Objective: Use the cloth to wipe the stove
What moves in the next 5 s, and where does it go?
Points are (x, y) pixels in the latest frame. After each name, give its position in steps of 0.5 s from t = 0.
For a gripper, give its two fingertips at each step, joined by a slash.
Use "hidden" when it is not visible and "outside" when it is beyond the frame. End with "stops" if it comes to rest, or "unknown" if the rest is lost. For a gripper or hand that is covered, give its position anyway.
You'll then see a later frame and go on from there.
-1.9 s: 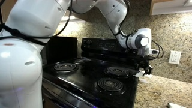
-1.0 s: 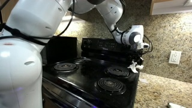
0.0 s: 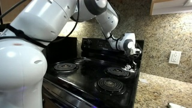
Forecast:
white cloth: (128, 69) (127, 68) (124, 67) (116, 66) (109, 65) (102, 64) (98, 67) (100, 71) (107, 75) (105, 76) (100, 74)
gripper: (130, 71)/(129, 71) (128, 70)/(128, 70) (124, 69)/(123, 69) (117, 68)/(117, 68) (107, 67)/(107, 66) (100, 66)/(99, 66) (95, 69)/(95, 69) (100, 75)/(99, 75) (107, 80)/(106, 79) (106, 80)/(105, 80) (99, 76)/(98, 76)

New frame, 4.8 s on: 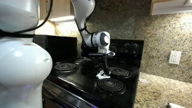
white cloth: (103, 76) (96, 71) (91, 69) (90, 70) (90, 73) (91, 75) (91, 78) (92, 80) (95, 81) (100, 84) (108, 88)
gripper: (102, 79)/(101, 79) (94, 72)/(94, 72) (89, 70)/(88, 70) (89, 74)/(88, 74) (89, 77)/(89, 77) (90, 78)/(90, 78) (90, 80)/(90, 80) (92, 84)/(92, 84) (98, 85)/(97, 85) (104, 87)/(103, 87) (112, 91)/(111, 91)

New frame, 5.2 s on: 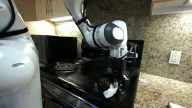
white cloth: (112, 90) (145, 89) (152, 84) (122, 75) (110, 73) (109, 74) (108, 76) (111, 77) (113, 79) (114, 81) (114, 83)
gripper: (118, 94)/(117, 93) (148, 94)/(147, 93) (158, 86)/(156, 86) (121, 74)/(120, 73) (106, 73)/(106, 73) (107, 74)/(106, 73) (109, 77)/(108, 77) (115, 81)/(114, 81) (117, 84)/(116, 84) (118, 87)/(117, 86) (118, 89)/(117, 89)

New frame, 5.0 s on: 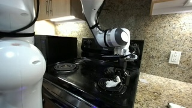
white cloth: (114, 83) (108, 83) (103, 83) (103, 79) (107, 77) (117, 77) (123, 78) (128, 79) (130, 73) (132, 70) (125, 65)
gripper: (118, 89)/(117, 89) (113, 88)/(112, 88) (103, 87)/(103, 87) (102, 81)/(102, 81) (107, 80)/(106, 79) (118, 80)/(117, 80) (133, 85)/(132, 85) (132, 82)/(131, 81) (133, 74)/(132, 74) (134, 70)/(133, 70) (126, 65)/(126, 65)

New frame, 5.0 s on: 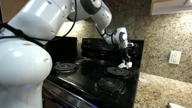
white cloth: (125, 65) (124, 65) (122, 67) (116, 65) (109, 65) (105, 64) (109, 65) (114, 65) (121, 66) stops
gripper: (126, 65)/(126, 65) (124, 66)/(123, 66) (121, 68)/(120, 68) (114, 68)/(114, 68) (107, 67)/(107, 67) (104, 66)/(103, 66) (110, 66)/(109, 66) (116, 67)/(115, 67) (123, 67)/(123, 67) (126, 67)/(125, 67) (122, 68)/(122, 68)

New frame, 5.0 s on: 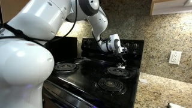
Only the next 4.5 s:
white cloth: (121, 66) (123, 66) (125, 67) (132, 69) (133, 71) (133, 73) (137, 83) (140, 89) (141, 90) (142, 90)
gripper: (122, 68)/(122, 68) (124, 69)/(123, 69) (127, 70)/(126, 70) (135, 72)/(134, 72) (137, 74)/(136, 73) (136, 78)/(135, 78) (138, 86)/(137, 86) (143, 100)/(142, 99) (140, 82)/(139, 82) (138, 62)/(137, 62)

